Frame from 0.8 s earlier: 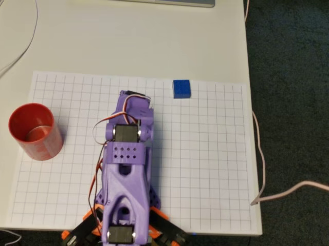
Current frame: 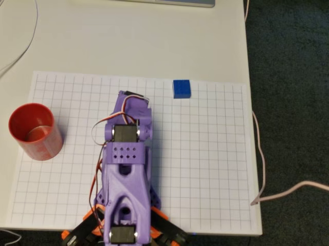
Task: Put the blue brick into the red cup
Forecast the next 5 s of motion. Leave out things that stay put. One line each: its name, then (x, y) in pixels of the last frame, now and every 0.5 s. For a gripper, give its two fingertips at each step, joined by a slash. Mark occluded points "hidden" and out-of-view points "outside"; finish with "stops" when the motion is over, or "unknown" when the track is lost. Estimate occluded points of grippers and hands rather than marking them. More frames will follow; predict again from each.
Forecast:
gripper: (131, 101)/(131, 101) (154, 86)/(154, 86) (183, 63)/(183, 63) (184, 66)/(184, 66) (164, 82)/(164, 82) (175, 88)/(175, 88) (179, 95)/(181, 66) (179, 98)/(178, 62) (183, 96)/(181, 85) (191, 74)/(191, 61) (53, 67)/(46, 54)

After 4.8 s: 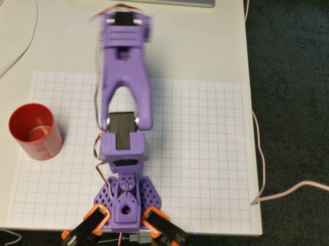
gripper: (120, 47)/(116, 33) (12, 111)/outside (37, 115)/(26, 104) (35, 125)/(24, 112) (33, 128)/(24, 114) (34, 127)/(10, 81) (34, 126)/(34, 126) (115, 46)/(115, 46) (129, 56)/(129, 56) (124, 106)/(124, 105) (125, 109)/(125, 109)

